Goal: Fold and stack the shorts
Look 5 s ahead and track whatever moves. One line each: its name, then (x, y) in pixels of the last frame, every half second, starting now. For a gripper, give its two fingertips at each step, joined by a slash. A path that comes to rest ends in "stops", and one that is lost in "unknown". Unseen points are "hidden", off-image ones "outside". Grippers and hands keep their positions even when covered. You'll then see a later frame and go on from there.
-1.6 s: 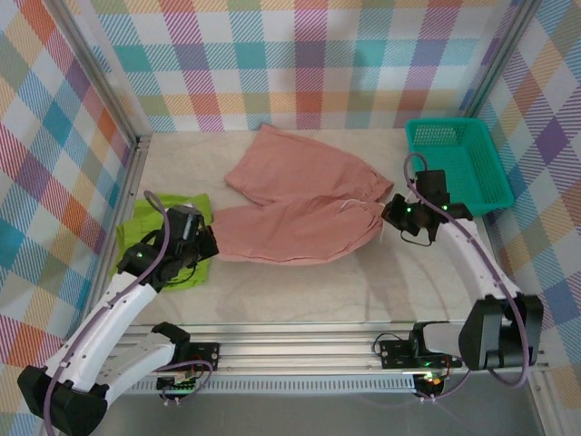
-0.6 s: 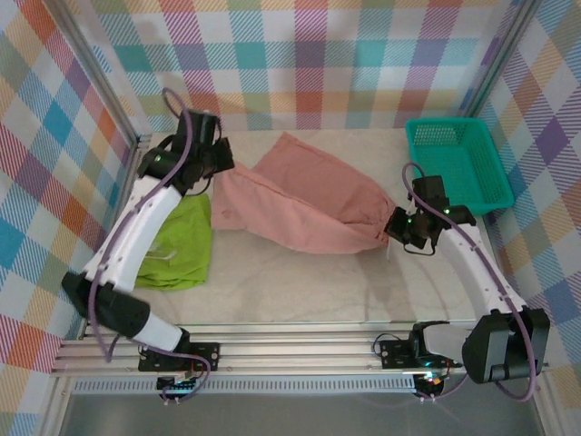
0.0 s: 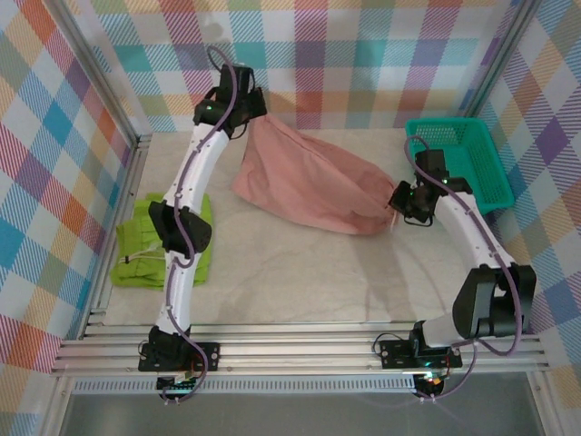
pink shorts: (310, 180) (312, 182) (314, 184) (314, 188) (296, 221) (288, 227) stops
robot's left gripper: (252, 102)/(253, 102) (238, 123)/(263, 110) (260, 158)/(286, 147) (254, 204)/(279, 195) (225, 245)/(252, 233) (205, 182)/(235, 172) (225, 201)/(246, 198) (229, 199)/(243, 198) (234, 195)/(234, 195) (230, 183)/(231, 183) (231, 185)/(232, 185)
robot's right gripper: (397, 206)/(399, 207) (378, 167)/(400, 184) (343, 193)/(365, 208) (346, 207)/(368, 222) (333, 243)/(357, 255) (344, 208)/(372, 216) (364, 219)/(390, 229) (364, 221)/(389, 231) (363, 222)/(388, 231) (363, 218)/(382, 226) (362, 224)/(370, 229)

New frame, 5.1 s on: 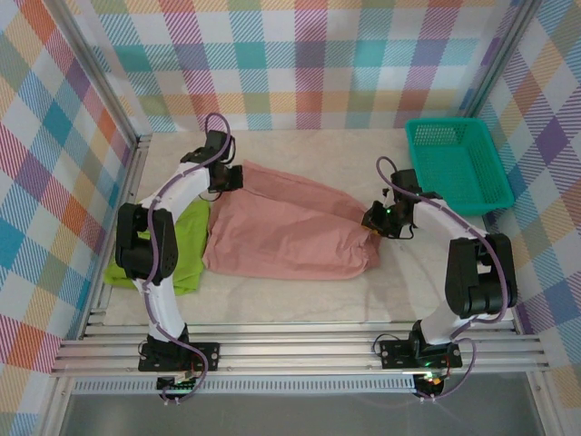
pink shorts: (286, 227) (285, 213) (284, 199) (292, 202) (300, 205) (306, 208) (308, 210) (309, 212) (306, 216) (302, 219) (304, 222)
robot's left gripper: (232, 184)/(232, 184) (224, 149)/(224, 149) (209, 135)/(210, 135) (211, 124)/(211, 124) (243, 129)/(243, 129) (236, 131)/(260, 125) (247, 155)/(275, 146) (245, 219)/(270, 208) (229, 238)/(255, 226) (232, 210)/(259, 197) (238, 229)/(264, 217)
robot's right gripper: (364, 225)/(369, 228) (373, 215)/(375, 216) (381, 202)/(382, 203) (384, 200)/(385, 201) (386, 200)/(388, 202) (389, 192)/(409, 204) (358, 185)/(381, 202) (362, 207)/(384, 225) (359, 204)/(382, 221) (349, 188)/(370, 203) (352, 224)/(372, 241)

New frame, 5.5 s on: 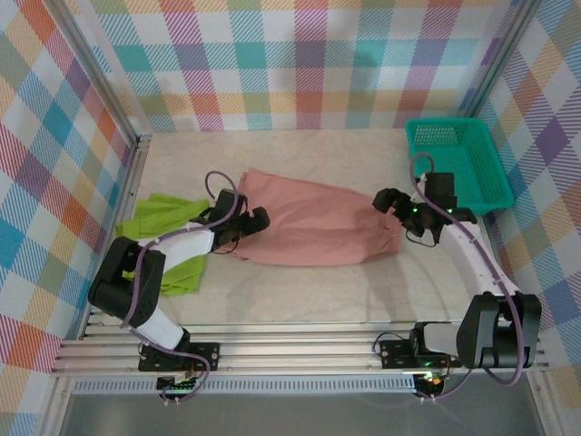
pink shorts: (306, 222) (306, 222) (306, 222) (306, 222) (306, 222) (300, 219) (333, 219) (344, 220) (329, 222) (314, 223) (312, 219)
robot's left gripper: (236, 230)/(263, 219) (246, 211)/(274, 203) (246, 215)/(274, 208) (245, 219)/(272, 211) (244, 219)/(272, 211) (242, 219)/(270, 211) (232, 207)/(261, 199) (229, 213)/(258, 205) (225, 216)/(254, 207) (214, 223)/(243, 212) (255, 187)/(282, 179)
robot's right gripper: (377, 203)/(401, 220) (386, 224)/(406, 238) (381, 227)/(398, 240) (375, 225)/(394, 238) (377, 227)/(394, 238) (380, 227)/(382, 227) (410, 189)/(411, 189) (410, 181)/(412, 181) (345, 181)/(347, 180) (277, 202)/(307, 190) (329, 181)/(362, 185)

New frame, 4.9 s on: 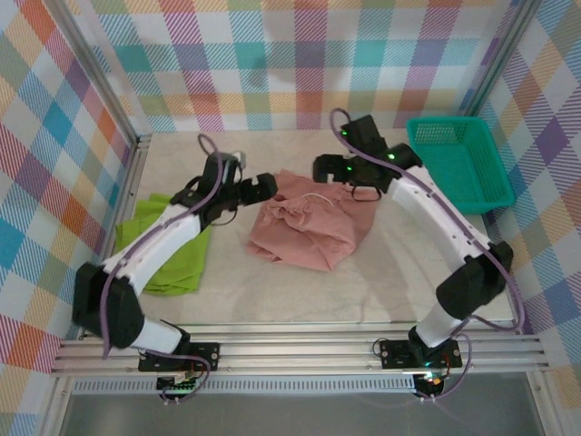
pink shorts: (312, 219) (312, 221) (310, 223) (310, 225) (310, 225) (310, 225) (305, 221) (291, 221) (282, 225) stops
robot's left gripper: (244, 193)/(271, 185) (278, 208)/(301, 198) (288, 207)/(292, 205) (283, 219)/(284, 219) (283, 219)/(284, 219) (283, 219)/(284, 219) (282, 202)/(283, 202) (272, 217)/(273, 217) (255, 228)/(257, 227) (223, 224)/(244, 212) (236, 233)/(254, 221)
robot's right gripper: (318, 173)/(352, 175) (338, 202)/(370, 208) (339, 189)/(367, 197) (329, 183)/(351, 189) (323, 183)/(343, 188) (330, 189)/(331, 189) (333, 164)/(333, 164) (292, 155)/(293, 155) (251, 187)/(251, 187) (227, 200)/(249, 204) (281, 155)/(309, 163)

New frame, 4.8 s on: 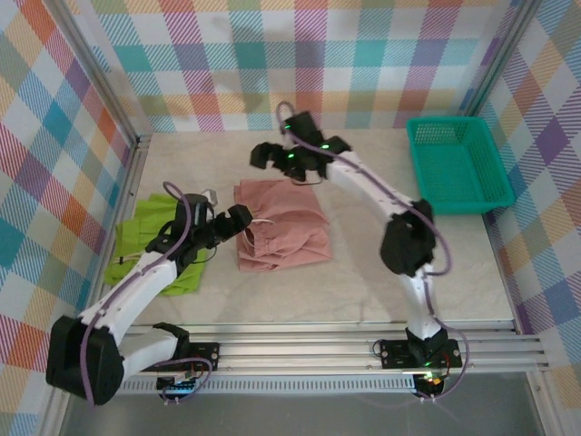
pink shorts: (281, 225) (281, 225) (283, 220) (280, 219) (276, 218) (274, 217) (271, 218) (269, 218) (288, 217) stops
robot's left gripper: (228, 227)/(248, 215) (241, 231)/(258, 222) (254, 212)/(254, 211) (244, 194)/(254, 191) (248, 191)/(272, 182) (255, 224)/(279, 214) (218, 202)/(247, 193) (218, 220)/(243, 208) (237, 233)/(260, 221) (242, 235)/(263, 221) (251, 229)/(271, 216)
robot's right gripper: (254, 164)/(281, 172) (294, 205)/(322, 210) (302, 212)/(331, 216) (305, 227)/(334, 230) (307, 221)/(334, 226) (303, 213)/(326, 222) (279, 200)/(300, 211) (257, 209)/(276, 223) (286, 211)/(305, 226) stops

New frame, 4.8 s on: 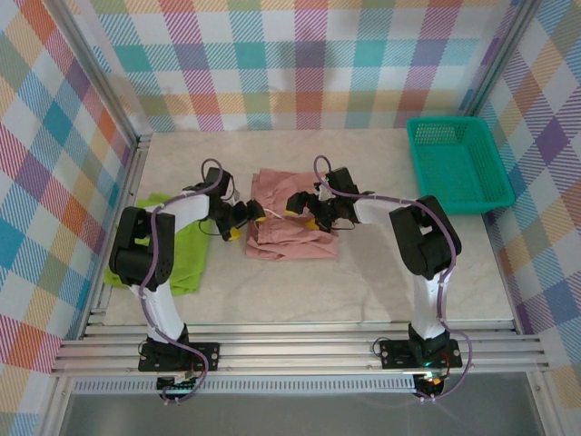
pink shorts: (291, 216) (290, 214) (288, 212) (272, 213) (235, 215) (198, 212) (177, 228) (175, 235) stops
robot's left gripper: (243, 234)/(264, 220) (267, 222)/(284, 212) (275, 214)/(276, 214) (258, 192)/(260, 191) (224, 188)/(226, 188) (186, 191)/(188, 190) (139, 214)/(158, 208) (147, 207)/(175, 188) (186, 250)/(208, 228) (164, 208)/(189, 188) (154, 231)/(184, 216)
robot's right gripper: (286, 212)/(304, 226) (287, 212)/(305, 226) (286, 212)/(305, 225) (298, 194)/(319, 205) (305, 199)/(327, 207) (306, 197)/(328, 205) (306, 199)/(327, 207) (308, 211)/(330, 219) (309, 217)/(331, 226) (312, 215)/(335, 222) (362, 207)/(393, 211)

